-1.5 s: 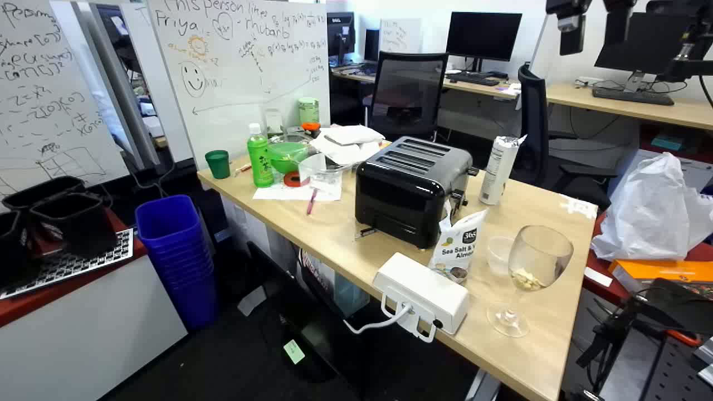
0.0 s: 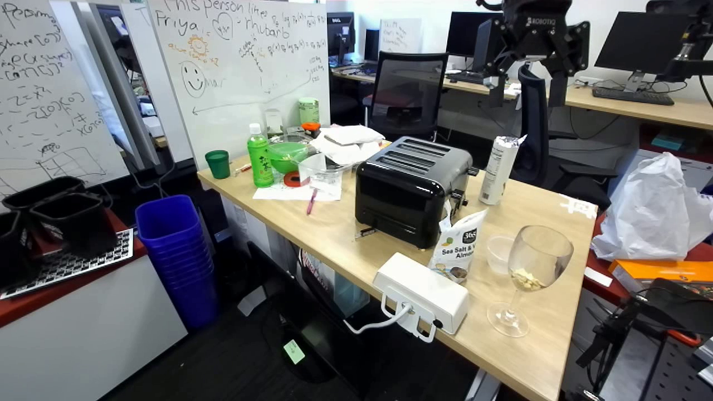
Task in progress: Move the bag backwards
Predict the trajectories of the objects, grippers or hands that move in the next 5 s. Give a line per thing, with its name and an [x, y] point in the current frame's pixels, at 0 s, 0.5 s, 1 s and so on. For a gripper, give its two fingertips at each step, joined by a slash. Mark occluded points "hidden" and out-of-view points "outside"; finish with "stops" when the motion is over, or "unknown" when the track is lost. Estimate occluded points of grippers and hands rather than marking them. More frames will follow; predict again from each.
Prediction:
gripper: [551, 107]/[497, 108] [540, 114]/[483, 114] [517, 156]/[464, 152] [517, 155]/[463, 151] [506, 169]/[457, 160] [499, 199]/[460, 185] [480, 224]/[446, 206] [473, 243]/[442, 223] [465, 250]/[441, 233] [454, 245]/[446, 239] [454, 233]/[454, 233]

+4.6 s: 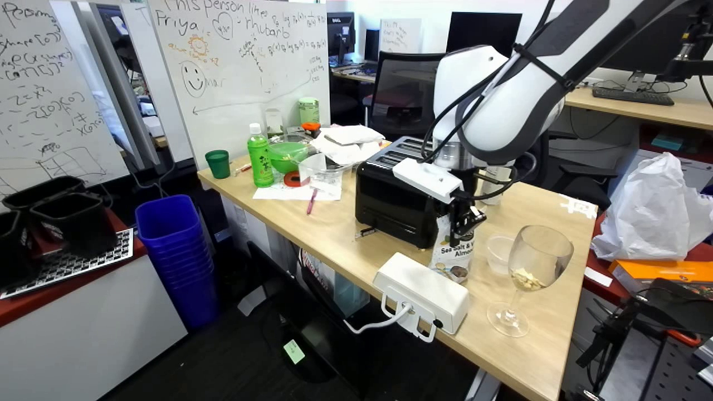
white almond snack bag: [453, 247] [461, 237] [490, 194] [529, 178] [550, 188] [569, 202] [577, 202] [569, 206] [561, 212] [563, 209] [567, 209]
gripper: [453, 244]/[448, 240] [454, 228]/[454, 228] [483, 185]/[483, 185] [524, 164]/[524, 163] [547, 176]/[547, 176] [576, 187]/[576, 187] [591, 188]/[591, 188] [578, 193]/[578, 193] [572, 199]/[563, 200] [573, 179]/[544, 186] [577, 153]/[538, 171]

